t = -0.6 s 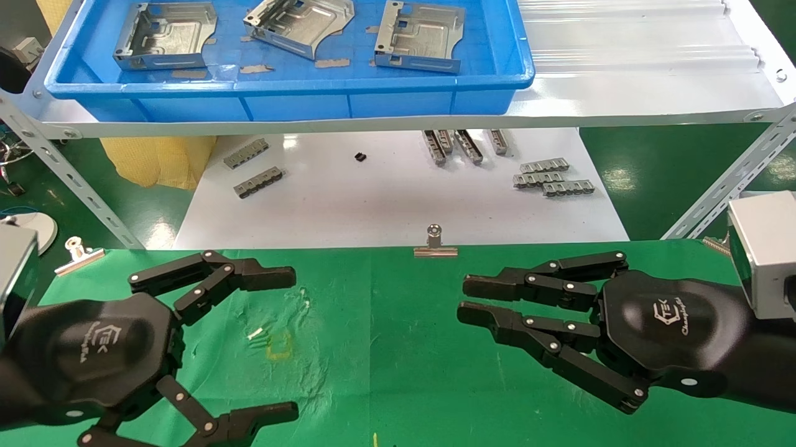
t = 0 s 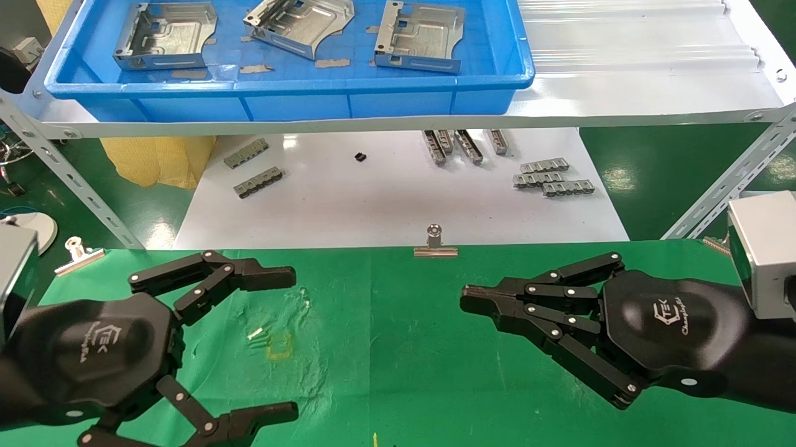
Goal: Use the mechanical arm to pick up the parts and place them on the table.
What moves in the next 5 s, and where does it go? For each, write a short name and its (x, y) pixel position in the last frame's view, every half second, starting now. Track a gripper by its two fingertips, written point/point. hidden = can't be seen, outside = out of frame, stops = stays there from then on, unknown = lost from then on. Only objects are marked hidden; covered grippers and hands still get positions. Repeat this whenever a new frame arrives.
stamped metal bracket: (300, 20) (300, 20) (300, 20) (300, 20) (300, 20) (303, 21) (305, 17) (298, 3) (288, 103) (277, 231) (266, 360)
robot's left gripper: (293, 397)/(292, 288) (298, 351)/(292, 251) (312, 55)/(274, 7) (300, 3)/outside (305, 14)/outside (301, 9)/outside outside outside outside (278, 168)/(276, 158) (282, 307)/(283, 298)
robot's right gripper: (502, 301)/(503, 297) (502, 301)/(503, 297) (502, 303)/(503, 295) (503, 315)/(506, 284) (511, 336)/(516, 270) (519, 349)/(524, 263) stops

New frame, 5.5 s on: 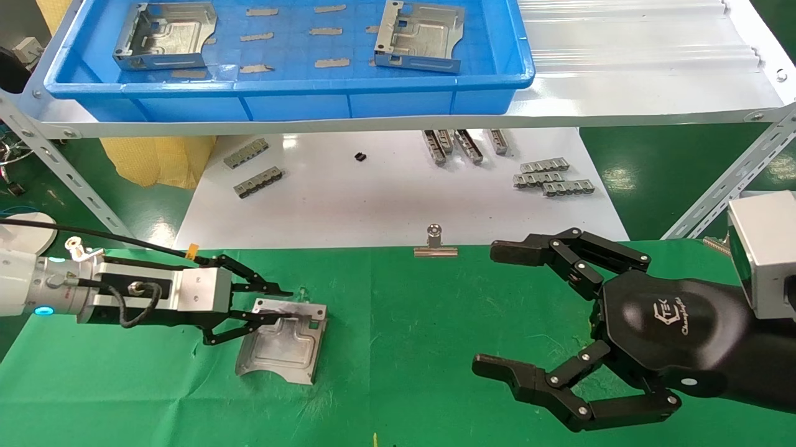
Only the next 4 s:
robot's left gripper: (289, 312)/(290, 301) (282, 314)/(279, 287) (281, 319)/(274, 271) (288, 314)/(277, 255) (292, 315)/(281, 247) (293, 341)/(285, 258) (293, 401)/(292, 290) stops

